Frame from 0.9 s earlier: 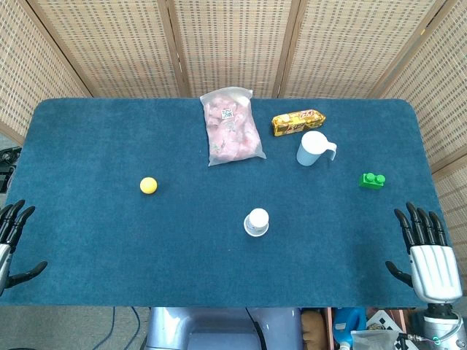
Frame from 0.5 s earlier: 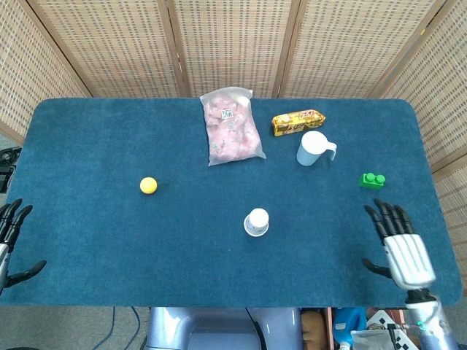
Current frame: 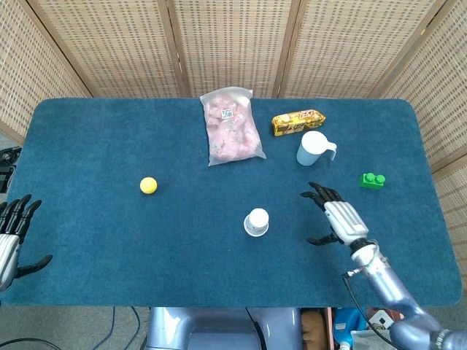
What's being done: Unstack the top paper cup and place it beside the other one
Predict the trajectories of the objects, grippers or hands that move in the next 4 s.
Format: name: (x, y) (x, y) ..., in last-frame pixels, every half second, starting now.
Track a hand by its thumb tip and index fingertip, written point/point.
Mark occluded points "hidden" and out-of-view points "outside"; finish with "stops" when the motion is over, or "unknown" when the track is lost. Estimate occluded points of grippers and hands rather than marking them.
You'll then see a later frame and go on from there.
white paper cup: (256, 222) (256, 222) (256, 222) (256, 222) (256, 222) (255, 220) (273, 206) (298, 207) (304, 219)
right robot hand: (307, 240)/(301, 195) (280, 238)/(274, 201) (268, 236)/(263, 201) (264, 232)/(260, 204) (262, 230)/(258, 208) (260, 228)/(257, 206) (281, 216)/(278, 191) (306, 217)/(305, 192) (311, 228)/(313, 190)

